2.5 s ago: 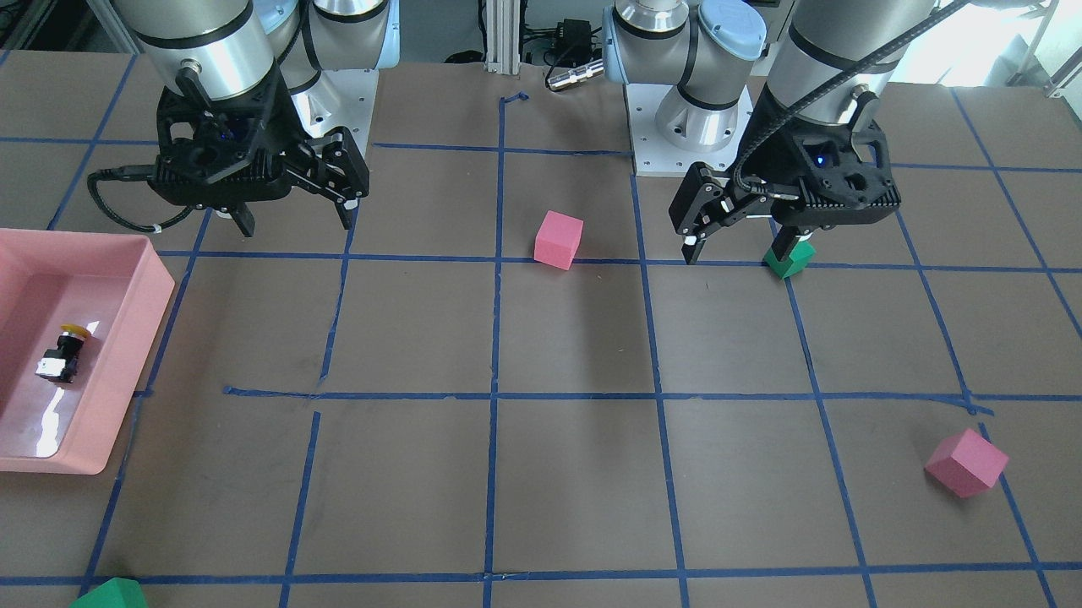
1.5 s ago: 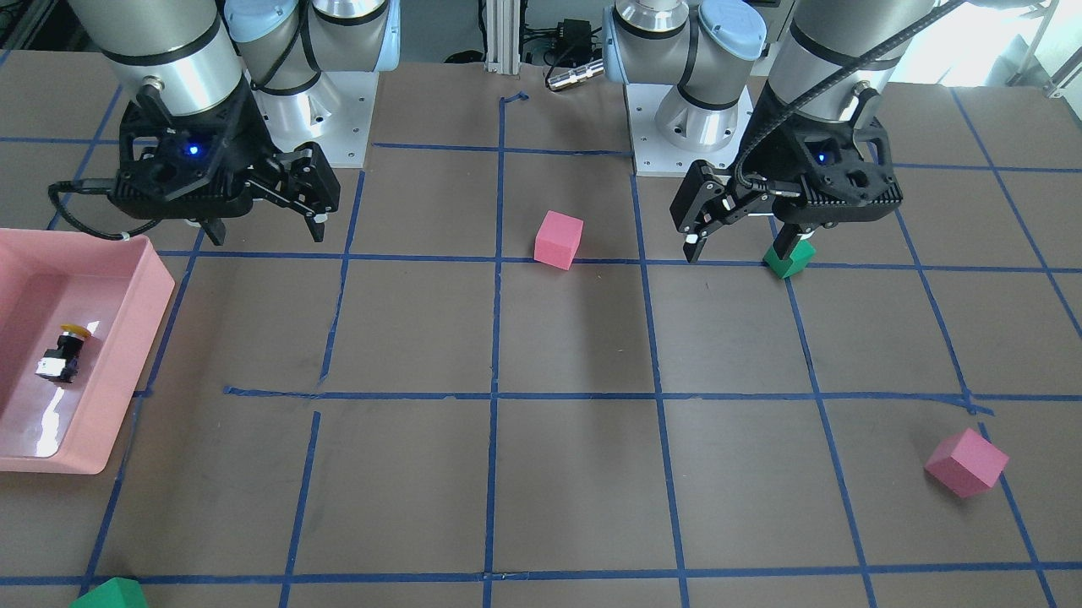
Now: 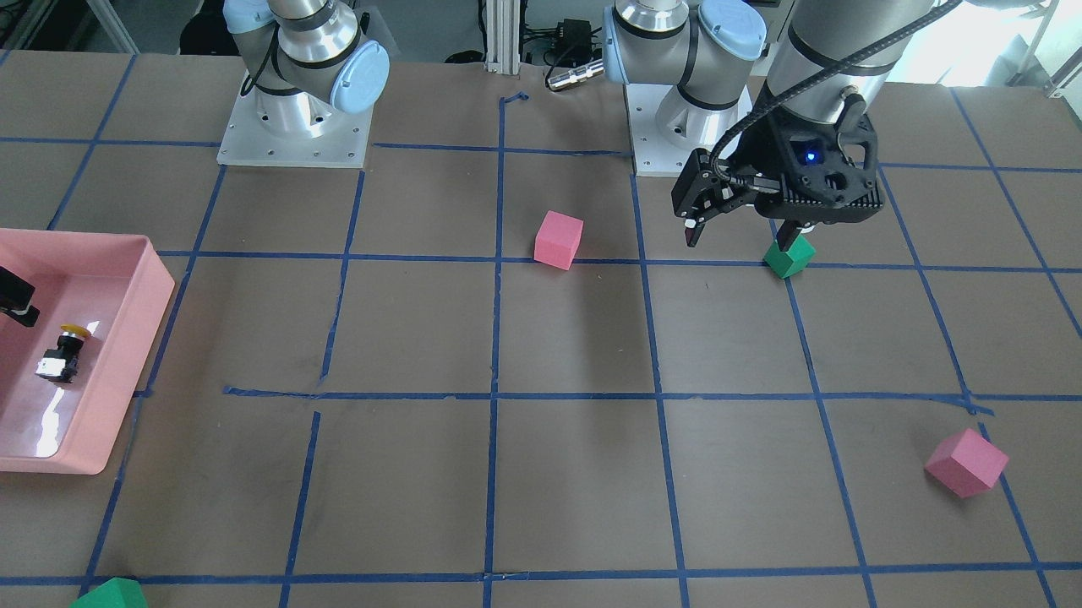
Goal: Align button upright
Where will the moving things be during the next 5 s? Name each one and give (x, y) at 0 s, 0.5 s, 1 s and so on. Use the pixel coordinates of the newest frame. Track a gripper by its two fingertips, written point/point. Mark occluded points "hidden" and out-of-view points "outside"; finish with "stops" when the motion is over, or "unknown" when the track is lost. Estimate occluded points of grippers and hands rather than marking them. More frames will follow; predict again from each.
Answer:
black push button with yellow cap: (63, 353) (63, 353) (63, 353) (63, 353) (63, 353) (63, 353) (63, 353) (59, 352) (40, 349) (20, 346) (35, 345)
robot's right gripper: (17, 315)/outside (35, 325)/outside (49, 337)/outside (58, 339)/outside (59, 343)/outside (63, 358)/outside (71, 362)/(7, 360) (69, 360)/(17, 359) (52, 354)/(23, 353) outside (26, 358)/outside

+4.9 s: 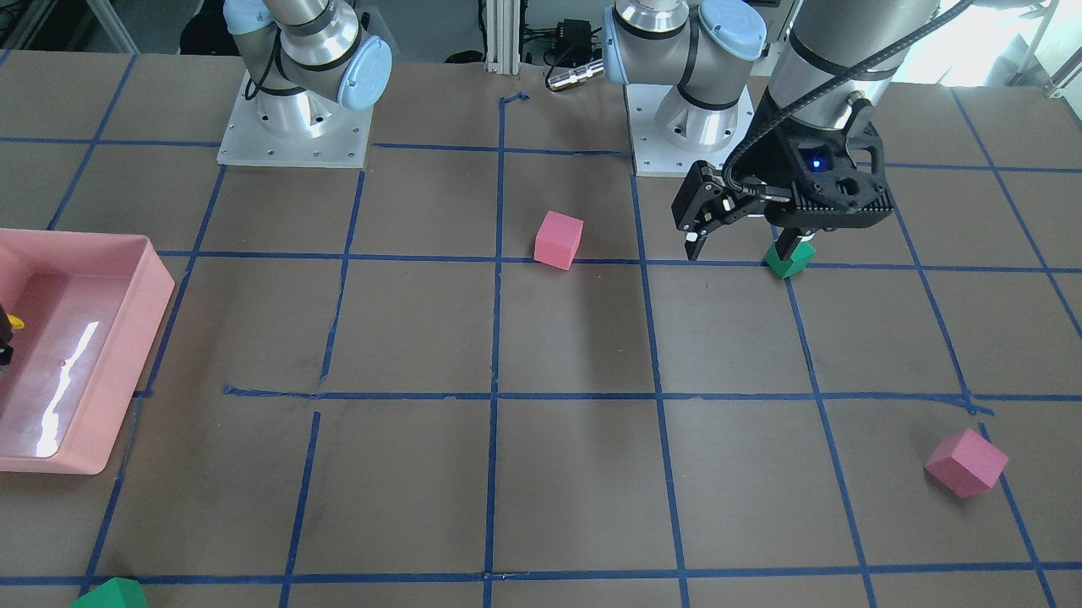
black push button with yellow cap: (3, 343) (198, 354) (357, 367) (453, 382) (509, 391) stops
robot's left gripper: (776, 254)/(693, 254) (776, 255)/(694, 256) (778, 260)/(695, 261) (779, 261)/(696, 262) (780, 262)/(697, 262) (784, 262)/(701, 264) (788, 264)/(705, 266) (789, 264)/(707, 266) (787, 267)/(705, 270) (732, 293)/(656, 299) (642, 316)/(570, 323)
robot's right gripper: (5, 355)/outside (190, 376)/(151, 380) (391, 363)/(357, 366) (502, 385)/(473, 392) (528, 401)/(501, 410) (524, 398)/(498, 407) (522, 395)/(496, 404) (532, 388)/(486, 405) (518, 378)/(455, 399) (410, 345)/(335, 356) (338, 280)/(251, 291)

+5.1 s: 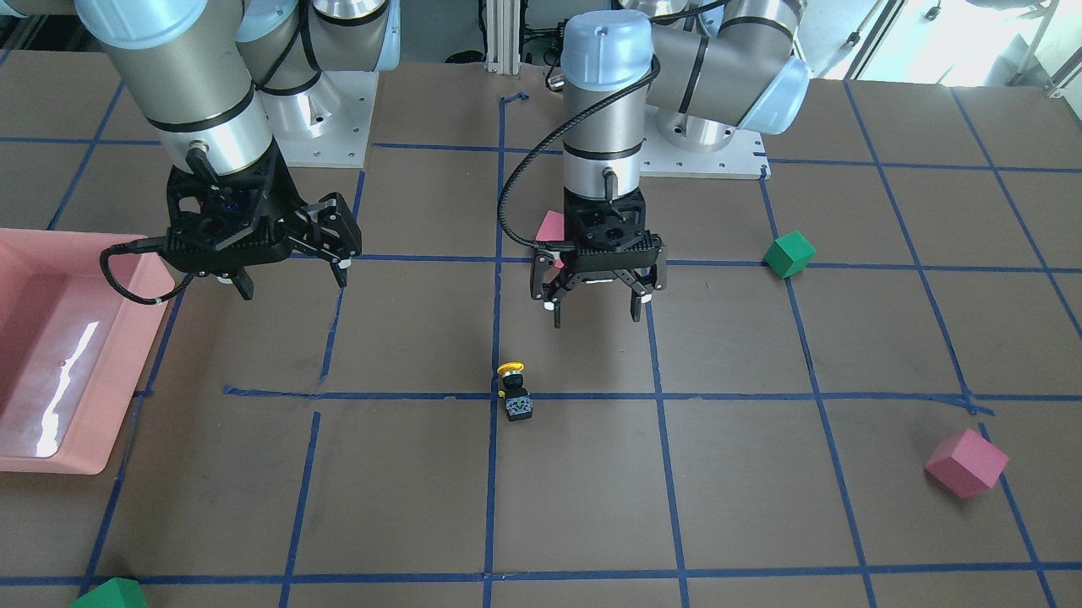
black push button with yellow cap: (516, 392) (516, 392) (516, 392) (516, 392) (516, 392) (516, 392) (519, 408) (523, 427) (527, 447) (520, 432) (510, 408)
robot's left gripper: (631, 318)/(560, 324) (566, 333)/(502, 339) (542, 360)/(484, 367) (528, 381)/(472, 387) (528, 385)/(476, 389) (529, 384)/(488, 387) (523, 386)/(497, 388) (541, 416)/(513, 419) (533, 437)/(504, 443) (513, 395)/(492, 411) (508, 393)/(494, 413)
robot's right gripper: (336, 277)/(249, 287) (324, 263)/(237, 270) (315, 262)/(227, 267) (315, 262)/(226, 266) (315, 251)/(223, 255) stops

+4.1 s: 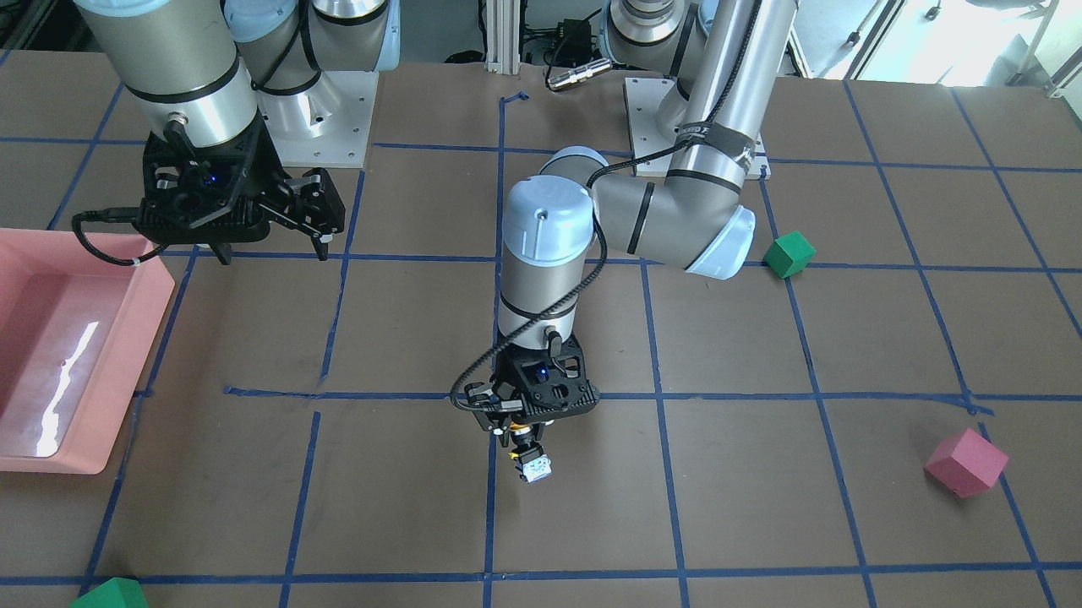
black push button with yellow cap: (527, 451) (518, 427) (509, 405) (506, 397) stops
robot's left gripper: (530, 430)/(502, 437) (511, 393)/(492, 411) (508, 390)/(494, 410) (500, 379)/(486, 399) (499, 380)/(484, 401) (522, 373)/(487, 419) (594, 371)/(537, 399) (707, 332)/(627, 335) (784, 272)/(700, 262) (787, 243)/(704, 232) (787, 244)/(704, 233)

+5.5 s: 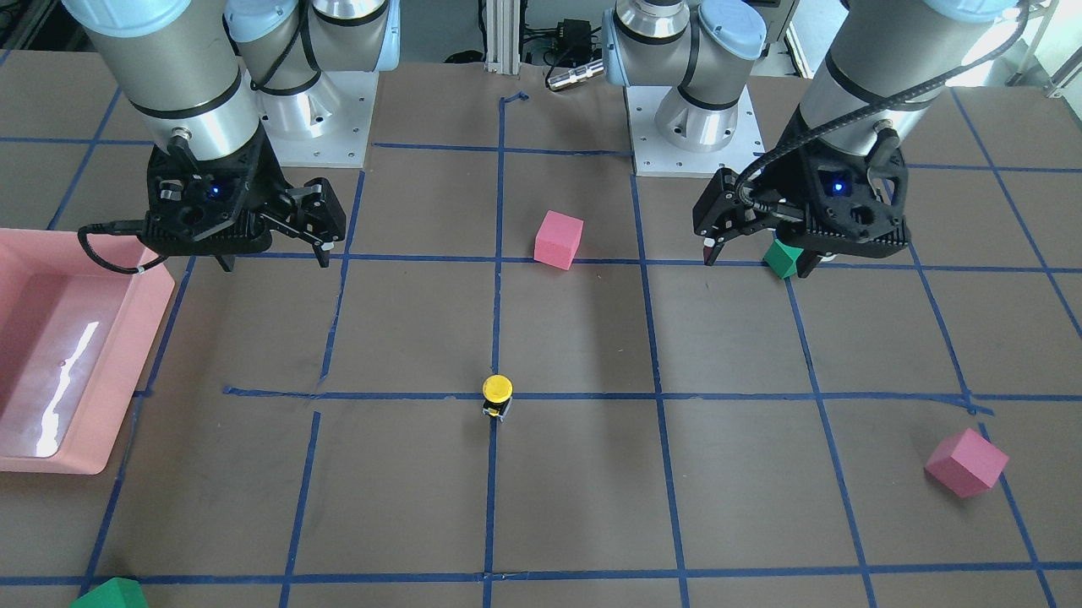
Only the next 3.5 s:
robot's left gripper: (796, 270)/(711, 259) (837, 274)/(751, 267) (840, 291)/(755, 286) (833, 306)/(752, 305) (858, 286)/(772, 293) (812, 268)/(724, 272) (807, 247)/(719, 250) (810, 250)/(722, 253)

